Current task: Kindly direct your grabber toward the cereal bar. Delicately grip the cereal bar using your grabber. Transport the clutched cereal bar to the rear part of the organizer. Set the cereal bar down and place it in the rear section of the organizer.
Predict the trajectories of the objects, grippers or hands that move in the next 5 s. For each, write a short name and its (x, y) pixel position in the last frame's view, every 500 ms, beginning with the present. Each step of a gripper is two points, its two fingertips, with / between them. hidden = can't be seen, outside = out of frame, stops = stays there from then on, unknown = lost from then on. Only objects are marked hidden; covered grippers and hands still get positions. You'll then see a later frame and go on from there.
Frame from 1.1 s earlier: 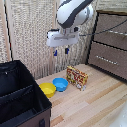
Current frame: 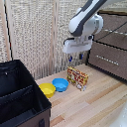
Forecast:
granola bar box: (77, 78) (77, 78) (77, 78) (78, 75) (78, 71) (79, 66) (80, 53) (78, 43) (72, 36) (61, 35) (57, 32)
gripper: (81, 58)/(72, 60) (82, 64)/(73, 66) (83, 71)/(74, 73) (83, 74)/(74, 77) (80, 74)/(77, 74) (80, 64)/(77, 64) (81, 49)/(78, 50) (80, 36)/(77, 37) (73, 32)/(69, 33) (61, 31)/(57, 31) (59, 27)/(55, 26)

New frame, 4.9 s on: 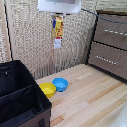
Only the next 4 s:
granola bar box: (57, 32) (54, 30) (49, 29) (36, 34) (24, 43) (14, 55) (5, 68) (5, 82) (10, 97)
gripper: (59, 27)/(55, 27) (59, 24)/(55, 23) (53, 25)/(49, 24) (41, 30)/(37, 29) (27, 36)/(24, 35) (12, 45)/(9, 43) outside (0, 74)/outside (7, 76)/(2, 73)

